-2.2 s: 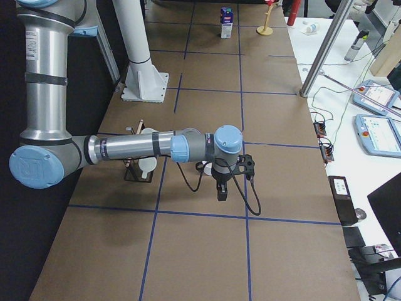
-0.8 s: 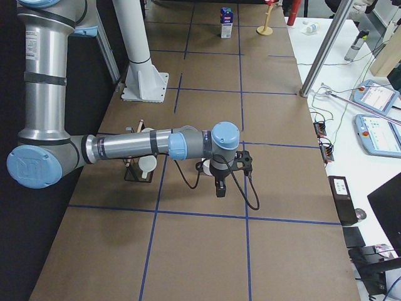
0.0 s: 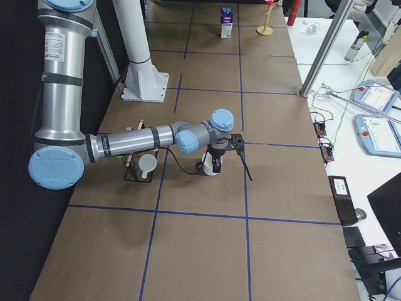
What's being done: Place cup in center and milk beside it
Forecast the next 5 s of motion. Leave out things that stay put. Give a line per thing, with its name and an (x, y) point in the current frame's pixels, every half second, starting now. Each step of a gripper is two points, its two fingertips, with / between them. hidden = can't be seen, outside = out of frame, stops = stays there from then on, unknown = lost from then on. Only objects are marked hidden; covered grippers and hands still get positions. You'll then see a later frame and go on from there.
white cup with dark handle: (211, 165) (211, 165) (213, 155) (220, 123) (227, 91) (230, 86) (233, 88) stops
robot's left gripper: (220, 2)/(218, 6) (220, 2)/(218, 6) (220, 2)/(218, 6) (220, 2)/(218, 6) (221, 2)/(219, 6) (221, 2)/(218, 6) (219, 4)/(217, 7) (224, 3)/(224, 5) (231, 7)/(233, 9) (231, 13)/(232, 16) (228, 16)/(229, 19)
robot's right gripper: (213, 153)/(215, 170) (213, 159)/(213, 171) (213, 166)/(213, 168) (221, 124)/(221, 126) (225, 89)/(225, 90) (231, 87)/(231, 88) (232, 86)/(231, 89) (234, 82)/(231, 94) (234, 85)/(231, 98) stops

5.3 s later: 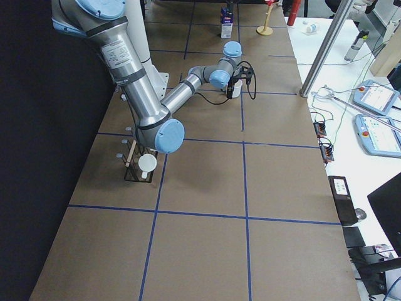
blue and white milk carton: (226, 23) (229, 23) (228, 34) (224, 53) (229, 63) (233, 67) stops
robot's left gripper: (226, 18)/(227, 22) (228, 20)/(229, 22) (231, 25)/(231, 27) (225, 50)/(225, 53) (232, 60)/(232, 63) (233, 62)/(233, 66) (234, 61)/(234, 66) (238, 37)/(238, 43) (239, 20)/(237, 27) (242, 1)/(238, 6) outside
robot's right gripper: (233, 85)/(230, 98) (232, 89)/(229, 102) (231, 106)/(228, 121) (229, 110)/(227, 125) (229, 111)/(227, 126) (229, 111)/(227, 126) (229, 111)/(227, 126) (229, 111)/(226, 126) (234, 113)/(232, 130) (236, 141)/(237, 160) (230, 173)/(235, 194)

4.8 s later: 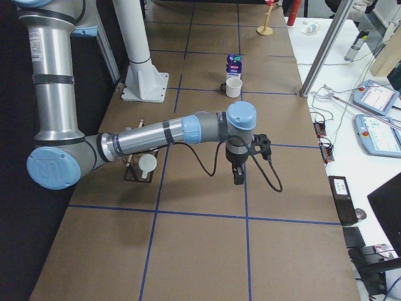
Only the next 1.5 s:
robot's right gripper: (233, 161)/(237, 181) (229, 175)/(233, 196) (227, 176)/(231, 197) (226, 176)/(230, 197)

